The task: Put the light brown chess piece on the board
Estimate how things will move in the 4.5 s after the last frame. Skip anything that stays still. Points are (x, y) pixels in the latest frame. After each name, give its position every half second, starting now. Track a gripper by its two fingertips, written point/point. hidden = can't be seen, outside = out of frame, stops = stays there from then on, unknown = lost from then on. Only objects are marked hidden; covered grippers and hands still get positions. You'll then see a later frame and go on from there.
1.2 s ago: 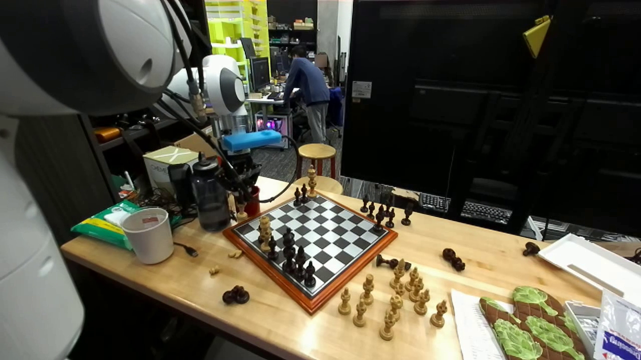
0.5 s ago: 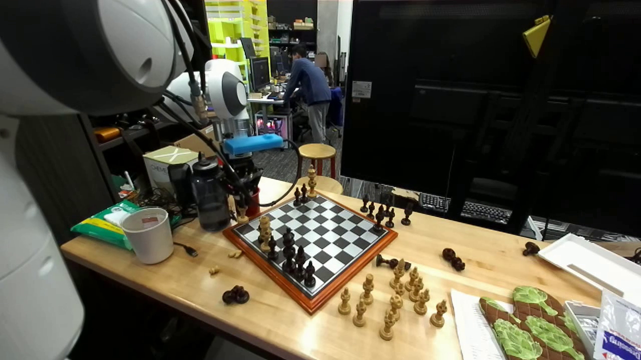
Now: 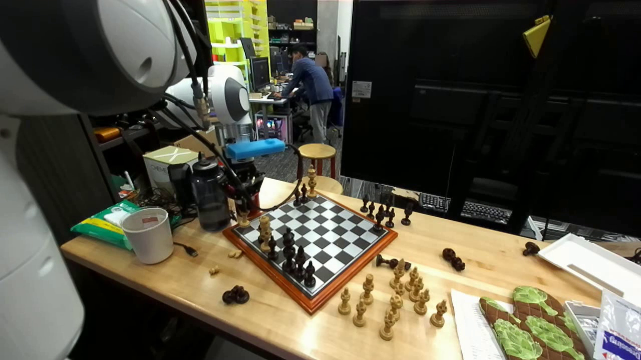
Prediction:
light brown chess piece: (243, 214) (244, 218) (245, 220) (245, 221) (246, 223) stops
gripper: (250, 210)/(245, 212) (251, 214)/(247, 216) (251, 217)/(247, 218) (251, 218)/(247, 220) (252, 218)/(247, 220) (257, 215)/(242, 220) (264, 204)/(235, 212) (264, 192)/(234, 199) (273, 174)/(240, 180) (292, 163)/(259, 165)

